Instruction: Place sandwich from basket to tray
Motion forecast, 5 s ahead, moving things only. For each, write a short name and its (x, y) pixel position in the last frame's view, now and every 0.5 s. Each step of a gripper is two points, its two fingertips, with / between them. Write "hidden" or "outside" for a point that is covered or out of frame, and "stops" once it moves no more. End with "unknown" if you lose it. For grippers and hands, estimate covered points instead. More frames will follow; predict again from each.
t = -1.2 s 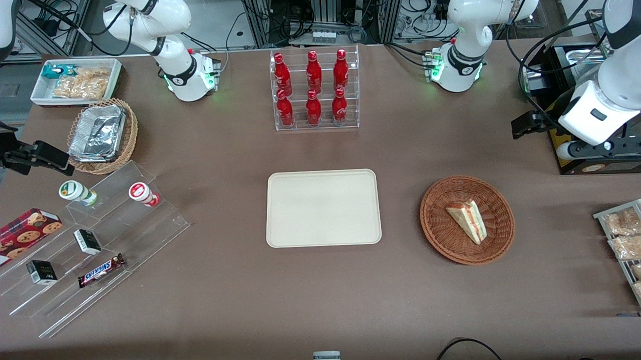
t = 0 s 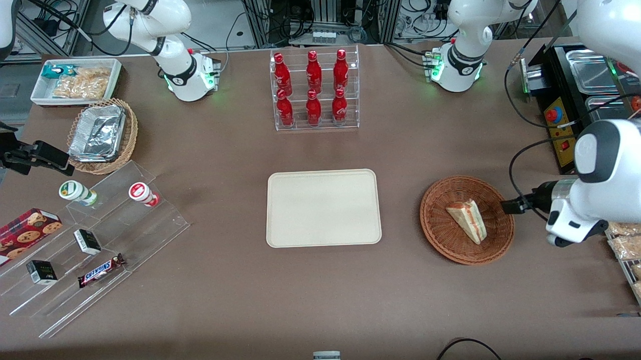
triangular sandwich: (468, 220) (468, 220) (468, 220) (463, 221) (434, 229) (389, 221) (348, 212) stops
gripper: (503, 203)/(533, 192) (481, 219)/(504, 201) (462, 223)/(482, 206) (461, 218)/(472, 209) (442, 224)/(447, 221) (363, 199)/(367, 199) (344, 201)/(350, 199) (335, 209)/(356, 205) (356, 221)/(385, 214) (429, 200)/(465, 194) (506, 160)/(544, 156)

